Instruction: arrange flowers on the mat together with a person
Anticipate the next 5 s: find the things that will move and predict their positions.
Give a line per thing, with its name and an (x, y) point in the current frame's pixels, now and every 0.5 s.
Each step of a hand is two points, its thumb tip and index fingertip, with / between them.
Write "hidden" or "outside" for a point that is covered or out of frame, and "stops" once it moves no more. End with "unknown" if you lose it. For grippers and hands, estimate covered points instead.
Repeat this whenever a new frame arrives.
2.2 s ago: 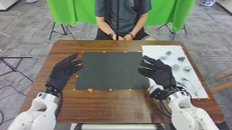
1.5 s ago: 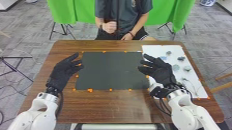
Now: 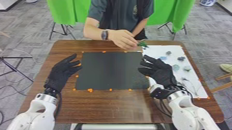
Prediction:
green leafy sprig: (142, 45) (99, 71) (93, 79) stops
branched sprig with yellow-green buds: (188, 87) (188, 87) (188, 87) hidden hidden hidden hidden (188, 87) (186, 85) (166, 72) (120, 67)
left black-gloved robot hand: (82, 67)/(76, 55) (81, 67)/(75, 55) (81, 66)/(75, 54) (81, 66)/(75, 54) (81, 66)/(75, 53) (81, 66)/(75, 53) (80, 65)/(74, 53) (80, 66)/(74, 53) (79, 66)/(74, 54) (76, 65)/(70, 53) (74, 64)/(68, 51)
right black-gloved robot hand: (138, 69)/(144, 56) (138, 69)/(144, 56) (138, 69)/(144, 56) (145, 68)/(150, 54) (157, 68)/(160, 54) (170, 75)/(173, 65) (182, 82)/(186, 76) (190, 86)/(194, 84) (187, 84)/(190, 82) (167, 71)/(170, 69) (122, 67)/(125, 65)
human hand on the left: (136, 44)/(138, 43) (100, 62)/(98, 68) (100, 47)/(98, 53) (108, 34)/(108, 39) (114, 38)/(116, 41) stops

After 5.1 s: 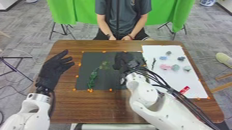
branched sprig with yellow-green buds: (111, 66) (108, 74) (105, 80) (103, 81) (104, 81) (106, 82) stops
left black-gloved robot hand: (74, 64)/(67, 51) (76, 62)/(70, 50) (79, 62)/(73, 49) (81, 62)/(76, 49) (80, 62)/(74, 49) (77, 63)/(71, 50) (76, 63)/(70, 50) (76, 62)/(69, 49) (75, 62)/(69, 49) (74, 64)/(67, 52) (70, 64)/(61, 50)
right black-gloved robot hand: (113, 67)/(116, 64) (110, 72)/(110, 68) (106, 77)/(105, 72) (104, 78)/(103, 72) (102, 73)/(106, 66) (106, 78)/(113, 72) (108, 86)/(115, 81) (103, 89)/(110, 83) (104, 87)/(111, 82) (115, 77)/(125, 70) (141, 68)/(139, 61)

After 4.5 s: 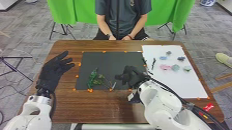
dark forked sprig: (149, 66) (149, 66) (149, 66) (149, 66) (147, 67) (135, 75) (129, 80) stops
left black-gloved robot hand: (74, 64)/(67, 52) (70, 64)/(61, 50) (71, 65)/(62, 51) (73, 66)/(63, 52) (74, 66)/(64, 53) (74, 66)/(64, 53) (73, 66)/(64, 52) (73, 66)/(64, 53) (73, 66)/(64, 53) (73, 64)/(64, 51) (73, 63)/(64, 49)
right black-gloved robot hand: (115, 77)/(125, 70) (141, 68)/(139, 61) (143, 67)/(144, 57) (144, 66)/(149, 54) (146, 66)/(153, 52) (145, 65)/(152, 51) (145, 66)/(152, 51) (153, 66)/(157, 53) (163, 62)/(164, 55) (164, 63)/(166, 58) (163, 69)/(165, 64)
human hand on the left: (115, 38)/(116, 41) (115, 38)/(116, 41) (124, 46)/(126, 49) (133, 54)/(136, 56) (139, 62)/(142, 64) (130, 71)/(129, 74) (122, 67)/(119, 71) (117, 48)/(117, 51) (112, 38)/(113, 41) stops

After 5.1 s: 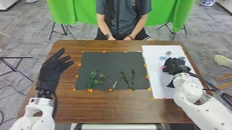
pink flower: (166, 68) (156, 64) (127, 62) (91, 72) (84, 73) (83, 78) stops
left black-gloved robot hand: (73, 62)/(64, 49) (73, 62)/(64, 48) (74, 61)/(64, 47) (80, 52)/(72, 38) (85, 47)/(77, 32) (86, 46)/(78, 31) (75, 53)/(65, 39) (69, 60)/(59, 46) (69, 61)/(58, 47) stops
right black-gloved robot hand: (163, 70)/(165, 66) (154, 66)/(154, 62) (127, 63)/(126, 60) (92, 73)/(90, 68) (85, 74)/(82, 68) (83, 75)/(80, 68) (92, 63)/(91, 56) (119, 53)/(117, 45) (135, 61)/(139, 47) (141, 65)/(147, 50) (142, 65)/(145, 50)
human hand on the left: (114, 39)/(115, 41) (114, 39)/(115, 41) (114, 39)/(115, 41) (114, 39)/(115, 41) (114, 39)/(115, 41) (114, 39)/(115, 41) (114, 39)/(115, 41) (113, 36)/(114, 39) (110, 23)/(110, 26) (139, 42)/(142, 40) (166, 61)/(170, 61)

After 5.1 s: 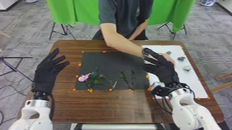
round teal flower: hidden (129, 56) (103, 64) (96, 66) (94, 66) stops
pale mint rose: (187, 69) (187, 69) (187, 69) (187, 69) (187, 69) hidden (187, 69) hidden hidden hidden (133, 54)
left black-gloved robot hand: (69, 62)/(58, 49) (69, 64)/(59, 50) (70, 65)/(59, 51) (70, 65)/(60, 52) (70, 65)/(60, 51) (70, 64)/(59, 51) (69, 62)/(58, 48) (70, 62)/(60, 49) (71, 62)/(60, 49) (67, 63)/(56, 50) (63, 63)/(51, 50)
right black-gloved robot hand: (142, 65)/(145, 49) (142, 65)/(149, 51) (142, 66)/(150, 52) (142, 67)/(150, 53) (143, 66)/(151, 52) (175, 68)/(178, 52) (187, 60)/(192, 56) (184, 67)/(189, 63) (183, 71)/(188, 66) (161, 64)/(165, 60) (120, 60)/(122, 54)
human hand on the left: (170, 65)/(175, 65) (129, 56)/(132, 56) (105, 62)/(99, 73) (102, 55)/(101, 59) (120, 21)/(122, 24) (115, 38)/(116, 40) stops

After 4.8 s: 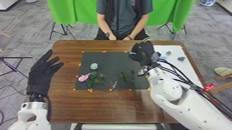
pale mint rose: (133, 54) hidden hidden hidden hidden (97, 78) stops
left black-gloved robot hand: (63, 64)/(51, 51) (63, 61)/(51, 48) (63, 61)/(51, 48) (65, 62)/(53, 49) (65, 63)/(54, 49) (65, 63)/(54, 49) (64, 64)/(52, 51) (64, 65)/(53, 53) stops
right black-gloved robot hand: (129, 56)/(132, 51) (107, 67)/(106, 59) (97, 74)/(95, 65) (96, 78)/(94, 69) (95, 79)/(93, 71) (93, 76)/(91, 67) (101, 56)/(102, 48) (138, 49)/(140, 37) (147, 60)/(153, 45) (147, 66)/(155, 50) (147, 66)/(155, 51)
human hand on the left: (115, 37)/(116, 40) (115, 37)/(116, 40) (115, 37)/(116, 40) (115, 37)/(116, 40) (115, 37)/(116, 40) (115, 37)/(116, 40) (115, 37)/(116, 40) (115, 37)/(116, 40) (115, 34)/(115, 37) (125, 34)/(128, 36) (156, 53)/(161, 52)

